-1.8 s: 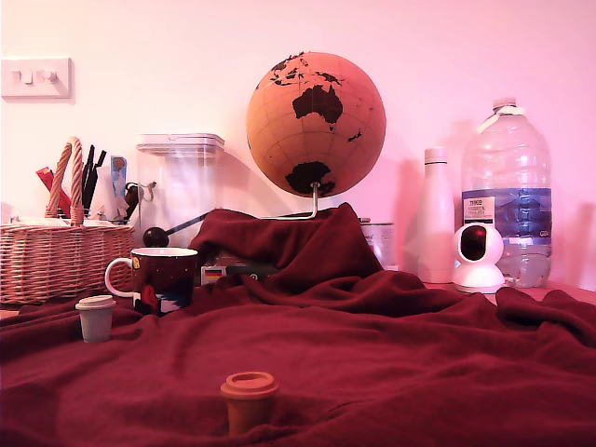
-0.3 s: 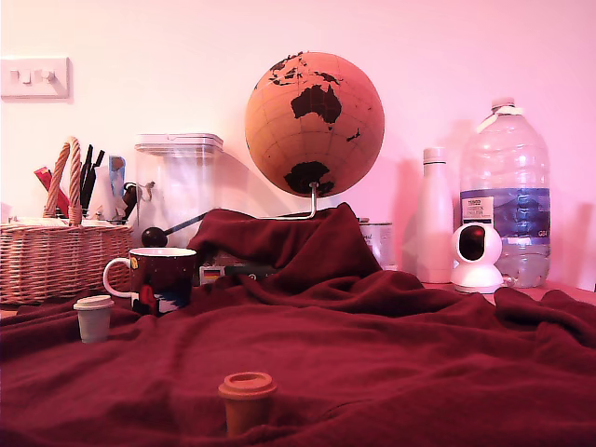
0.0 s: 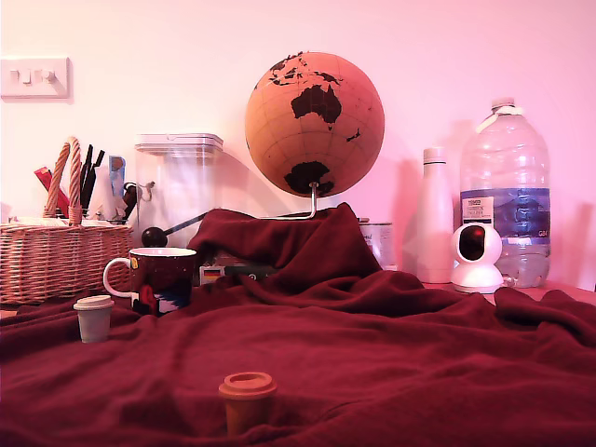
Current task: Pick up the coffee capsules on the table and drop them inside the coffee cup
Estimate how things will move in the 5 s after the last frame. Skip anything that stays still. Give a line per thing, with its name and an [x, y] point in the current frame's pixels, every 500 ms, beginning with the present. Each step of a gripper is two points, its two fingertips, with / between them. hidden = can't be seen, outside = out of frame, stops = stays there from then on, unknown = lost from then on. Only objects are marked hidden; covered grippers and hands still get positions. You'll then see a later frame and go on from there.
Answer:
gripper: outside outside/[36, 205] outside/[53, 243] [11, 293]/[63, 284] [47, 313]/[97, 306] [68, 327]/[115, 321] [90, 329]/[135, 324] [98, 329]/[133, 325] [108, 331]/[126, 329] [121, 278]/[137, 276] [125, 214]/[141, 212]

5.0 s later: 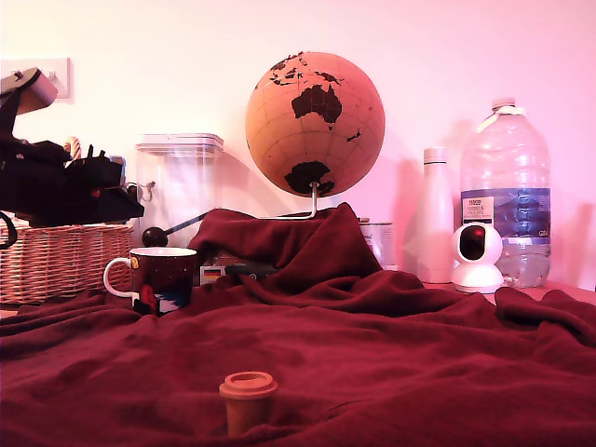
grey coffee capsule: hidden hidden hidden [152, 176] [152, 192] [152, 218] [151, 229] hidden hidden hidden hidden
gripper: [125, 214]/[141, 212] [126, 222]/[141, 220] [142, 191]/[157, 188] [154, 172]/[168, 169] [163, 194]/[178, 190] [160, 237]/[174, 235] [155, 244]/[170, 241] [151, 244]/[171, 241] [139, 245]/[182, 240] [152, 244]/[172, 242] [166, 198]/[166, 198]

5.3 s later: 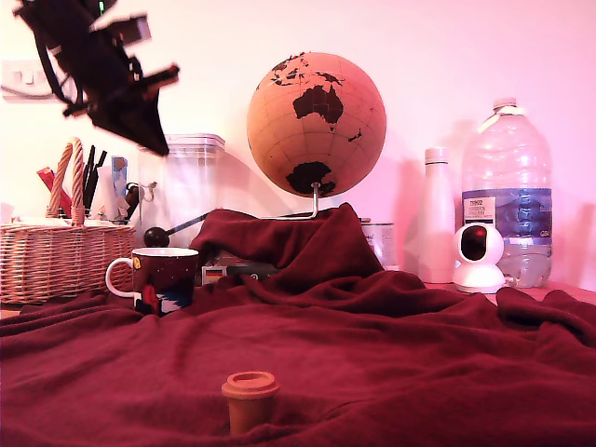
gripper: [166, 156]/[167, 156] [176, 125]/[177, 125] [169, 149]/[169, 149] [170, 185]/[170, 185] [158, 211]/[158, 211] [151, 237]/[151, 236] [126, 322]/[127, 322] [119, 332]/[119, 332] [112, 319]/[134, 317] [114, 308]/[154, 304] [145, 304]/[189, 304]

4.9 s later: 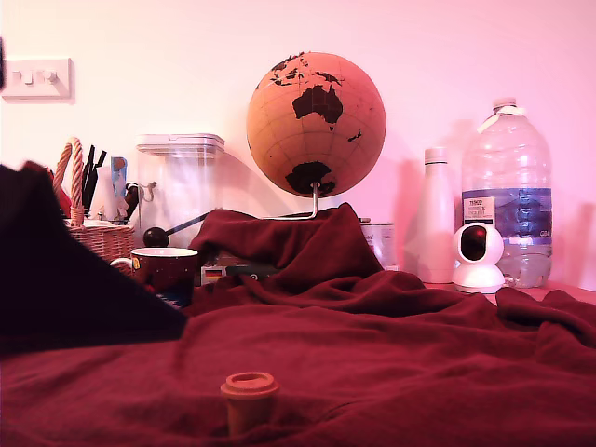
orange coffee capsule: [249, 403] [249, 403] [249, 403] [249, 403] [248, 400] [241, 396] [212, 304] [130, 237] [78, 217] [45, 191] [68, 140]
gripper: [137, 311]/[180, 313] [161, 327]/[207, 332] [210, 367]/[266, 380] [247, 405]/[288, 419] [258, 403]/[279, 410] [251, 397]/[272, 403] [220, 303]/[237, 307] [129, 234]/[149, 237] [39, 208]/[63, 207] [43, 192]/[67, 191] [70, 133]/[92, 130]

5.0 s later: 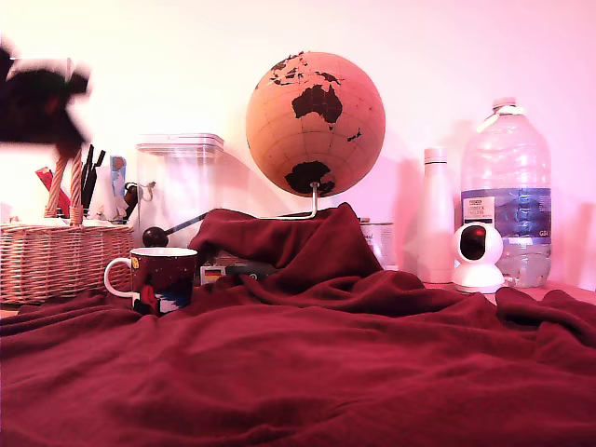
orange coffee capsule: [68, 140] [122, 144] [147, 172] [152, 199] [153, 220] [153, 225] [154, 230] hidden hidden hidden hidden
gripper: [70, 133]/[92, 130] [123, 147]/[142, 145] [148, 180]/[166, 178] [152, 208]/[168, 206] [153, 228]/[170, 225] [152, 232]/[169, 229] [150, 230]/[174, 226] [143, 229]/[183, 224] [161, 228]/[173, 226] [158, 187]/[158, 187] [143, 150]/[143, 150]

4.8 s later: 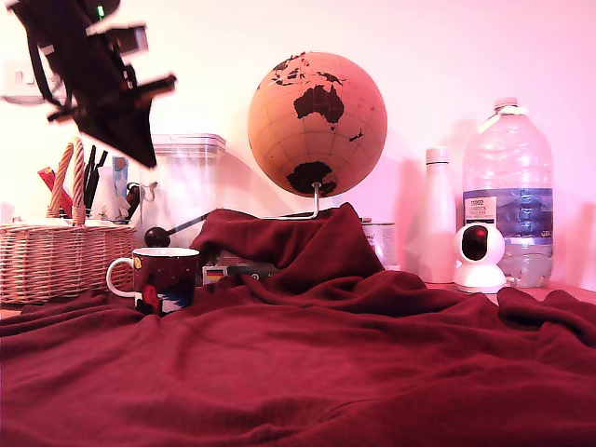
blue coffee capsule: hidden hidden hidden [436, 319] [379, 308] stops
gripper: [153, 164]/[153, 164] [118, 175]/[118, 175] [80, 187]/[81, 187] [49, 222]/[50, 222] [50, 221]/[50, 221] [57, 211]/[57, 211] [108, 185]/[108, 185] [190, 142]/[191, 141] [226, 144]/[226, 144] [233, 133]/[246, 123] [268, 183]/[318, 160]

